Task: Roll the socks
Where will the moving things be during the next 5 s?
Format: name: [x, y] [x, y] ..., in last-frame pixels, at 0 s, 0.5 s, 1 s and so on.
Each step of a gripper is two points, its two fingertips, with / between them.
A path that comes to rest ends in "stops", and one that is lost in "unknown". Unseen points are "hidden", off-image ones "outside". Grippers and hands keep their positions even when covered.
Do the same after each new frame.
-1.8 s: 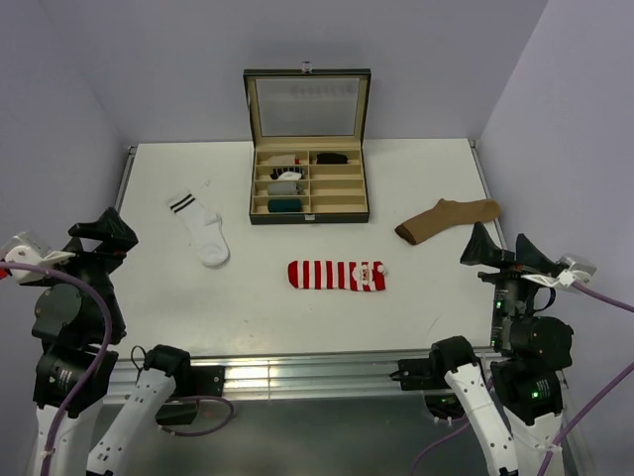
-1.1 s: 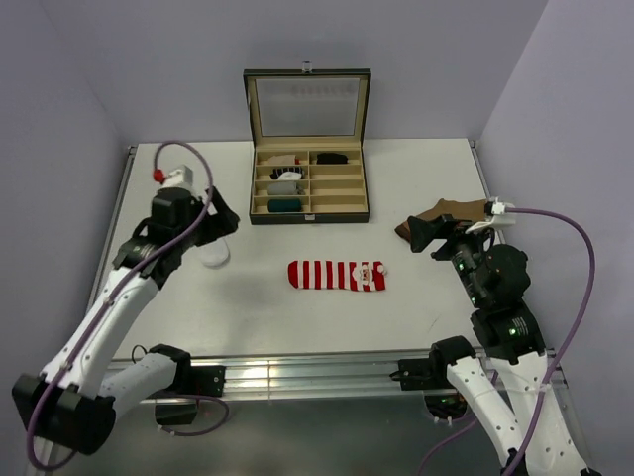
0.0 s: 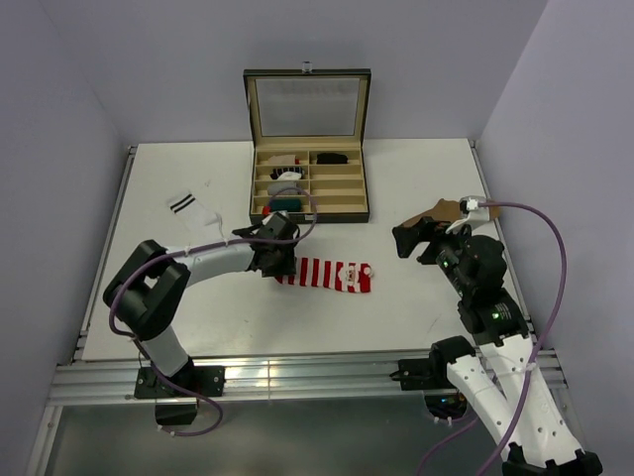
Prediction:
red and white striped Santa sock: [323, 274] [308, 270] [295, 266] [294, 264] [294, 262] [292, 262] [289, 266] [286, 267] [281, 266] [277, 265] [275, 265]
robot's left gripper: [279, 274]/[292, 272] [250, 258]/[273, 257] [320, 249]/[340, 252] [325, 266]/[341, 270] [330, 267]/[344, 272] [332, 270]/[332, 270] [327, 276]/[327, 276] [323, 273]/[323, 273] [315, 272]/[315, 272] stops
robot's right gripper: [394, 227]/[423, 229] [375, 242]/[403, 242] [400, 233]/[430, 243] [412, 235]/[442, 249] [414, 241]/[443, 255] [413, 243]/[442, 256] [390, 246]/[417, 254] [362, 255]/[381, 260] [332, 256]/[341, 259] [318, 262]/[322, 264] [316, 265]/[316, 265]

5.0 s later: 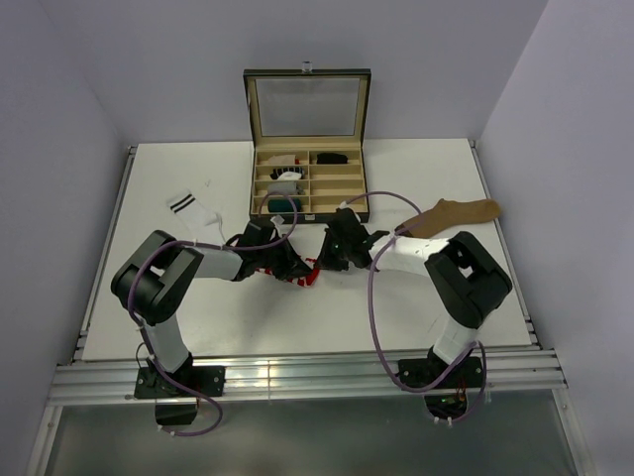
red and white striped Santa sock: [275, 265] [274, 266] [271, 266] [270, 266] [270, 265] [268, 265] [263, 267] [258, 268] stops
robot's left gripper: [311, 271]/[311, 271] [310, 270]/[310, 270] [300, 271]/[309, 265] [298, 274]/[311, 270] [301, 272]/[312, 271] [308, 273]/[308, 273] [296, 275]/[296, 275] [293, 276]/[293, 276] stops
robot's right gripper: [315, 265]/[316, 265] [312, 262]/[312, 262] [310, 263]/[310, 263] [311, 264]/[311, 264] [311, 264]/[311, 264] [309, 264]/[310, 264] [306, 251]/[312, 253] [298, 260]/[307, 262] [293, 267]/[301, 270] [299, 261]/[306, 265] [294, 263]/[299, 265]

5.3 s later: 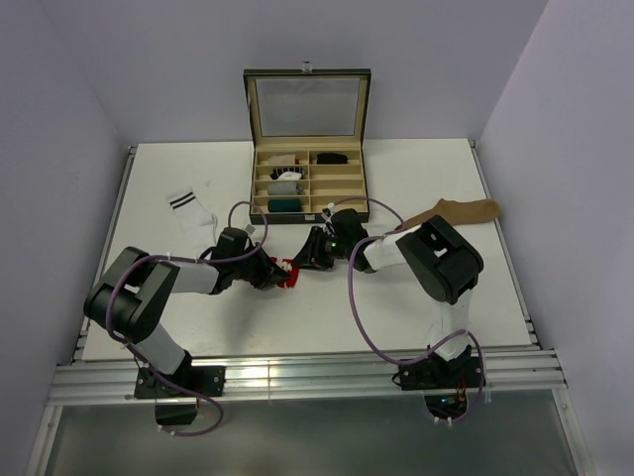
red and white striped Santa sock: [255, 268] [255, 269] [265, 263] [268, 259] [269, 259] [274, 257] [275, 256] [275, 256] [276, 255] [267, 258] [257, 268]
robot's left gripper: [289, 277]/[289, 277] [288, 277]/[289, 277] [282, 260]/[293, 257] [300, 274]/[308, 277] [307, 270]/[314, 273] [311, 268]/[318, 272] [307, 267]/[314, 271] [308, 268]/[310, 269] [310, 272]/[311, 273] [297, 269]/[298, 269] [289, 275]/[290, 275]
robot's right gripper: [292, 263]/[297, 265] [292, 265]/[292, 265] [306, 263]/[306, 263] [310, 262]/[310, 262] [310, 263]/[310, 263] [315, 260]/[315, 260] [314, 260]/[314, 260] [314, 260]/[314, 260] [320, 250]/[329, 254] [319, 243]/[332, 250] [301, 256]/[313, 261]

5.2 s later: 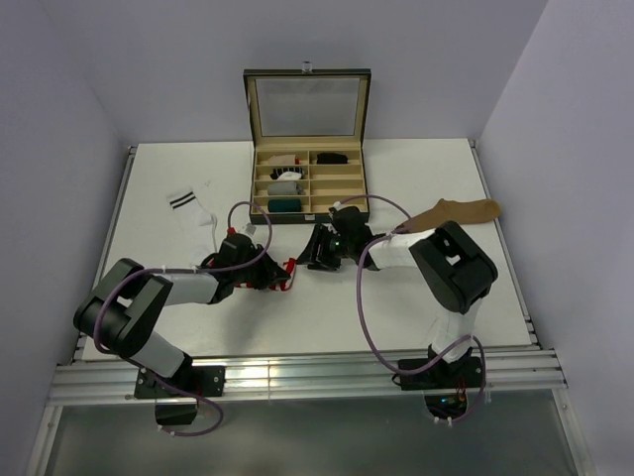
red and white striped Santa sock: [254, 272] [256, 272] [258, 272] [263, 270] [279, 255] [283, 255] [280, 255] [278, 255] [277, 256] [276, 257] [268, 261]
robot's left gripper: [288, 276]/[289, 276] [287, 277]/[288, 276] [285, 279]/[290, 275] [270, 276]/[280, 270] [281, 260]/[286, 257] [281, 257]/[294, 254] [299, 267]/[312, 272] [303, 272]/[315, 279] [307, 275]/[307, 275] [305, 274]/[305, 274] [298, 273]/[298, 273]
robot's right gripper: [297, 261]/[308, 266] [288, 261]/[297, 265] [290, 267]/[290, 267] [301, 264]/[301, 264] [314, 261]/[314, 261] [317, 260]/[317, 260] [317, 260]/[317, 260] [316, 260]/[316, 260] [313, 260]/[313, 260] [316, 256]/[325, 259] [317, 248]/[327, 252]

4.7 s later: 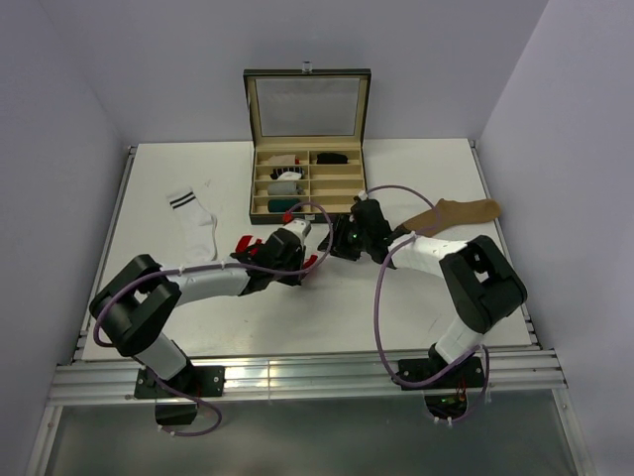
red and white striped Santa sock: [273, 258] [263, 264] [260, 269] [260, 269] [260, 270] [277, 266] [290, 259] [295, 253] [293, 252] stops
robot's left gripper: [303, 274]/[303, 274] [291, 278]/[291, 278] [289, 281]/[289, 280] [289, 280]/[290, 280] [285, 282]/[292, 278] [279, 265]/[285, 262] [286, 255]/[292, 252] [290, 253]/[296, 250] [289, 254]/[297, 252] [307, 259]/[316, 260] [311, 265]/[320, 267]
robot's right gripper: [319, 247]/[330, 252] [314, 246]/[324, 251] [302, 259]/[314, 264] [290, 258]/[301, 263] [298, 265]/[298, 265] [314, 263]/[314, 263] [324, 263]/[324, 263] stops

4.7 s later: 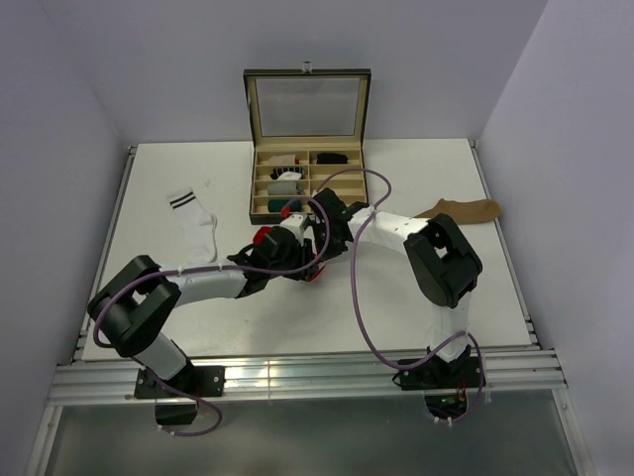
red and white striped Santa sock: [289, 253] [288, 253] [288, 253] [287, 254] [285, 256] [280, 258] [275, 263] [271, 264] [270, 265] [275, 263] [283, 256]
robot's left gripper: [308, 265]/[318, 267] [312, 265]/[321, 268] [312, 267]/[320, 269] [311, 270]/[318, 271] [315, 273]/[315, 273] [306, 273]/[306, 273] [301, 276]/[301, 276] [297, 276]/[297, 276] [295, 276]/[295, 276] [287, 272]/[296, 267] [301, 267]/[315, 271]
robot's right gripper: [321, 260]/[321, 260] [321, 260]/[321, 260] [321, 260]/[321, 260] [321, 260]/[321, 260] [317, 261]/[319, 261] [317, 258]/[330, 261] [309, 257]/[321, 261] [301, 263]/[311, 267] [298, 265]/[303, 267] [306, 265]/[306, 265] [318, 261]/[318, 261]

